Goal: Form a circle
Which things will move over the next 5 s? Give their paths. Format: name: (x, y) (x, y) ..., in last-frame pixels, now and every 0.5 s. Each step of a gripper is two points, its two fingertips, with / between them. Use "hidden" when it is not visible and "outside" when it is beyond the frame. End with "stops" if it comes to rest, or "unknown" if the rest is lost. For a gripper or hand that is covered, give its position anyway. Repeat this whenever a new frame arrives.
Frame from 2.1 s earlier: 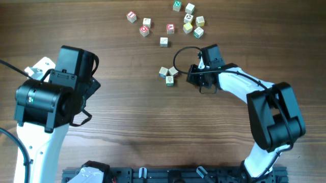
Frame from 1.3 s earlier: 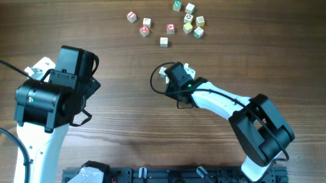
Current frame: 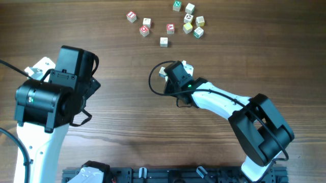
robot's right gripper: (172, 87)/(172, 87) (158, 87)/(158, 87) (161, 81)/(161, 81) (163, 81)/(163, 81) (163, 80)/(163, 80) (164, 80)/(164, 80) (165, 80)/(165, 80) (162, 77)/(162, 77) (162, 70)/(162, 70) (154, 62)/(155, 62) (157, 67)/(157, 67)

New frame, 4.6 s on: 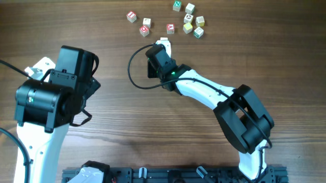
robot's right gripper: (155, 63)/(155, 63) (157, 67)/(157, 67) (158, 68)/(158, 68) (156, 66)/(156, 65) (157, 68)/(158, 68) (158, 68)/(158, 68) (158, 68)/(158, 68) (164, 57)/(164, 57) (168, 58)/(168, 58) (167, 62)/(167, 62) (166, 64)/(166, 64)

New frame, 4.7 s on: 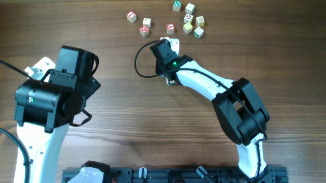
robot's right gripper: (167, 63)/(167, 63) (166, 64)/(166, 64) (166, 65)/(166, 65) (166, 65)/(166, 65) (166, 59)/(166, 59) (206, 45)/(206, 45) (256, 82)/(266, 85) (261, 96)/(293, 108) (264, 88)/(295, 93) (247, 93)/(273, 98) (244, 96)/(270, 100)

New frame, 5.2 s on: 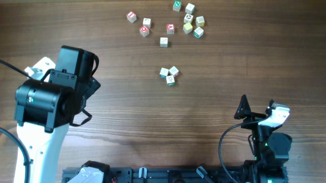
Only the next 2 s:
robot's left gripper: (57, 104)/(84, 80) (41, 132)/(58, 105) (75, 111)/(88, 95) (72, 109)/(88, 94) (76, 102)/(98, 92)

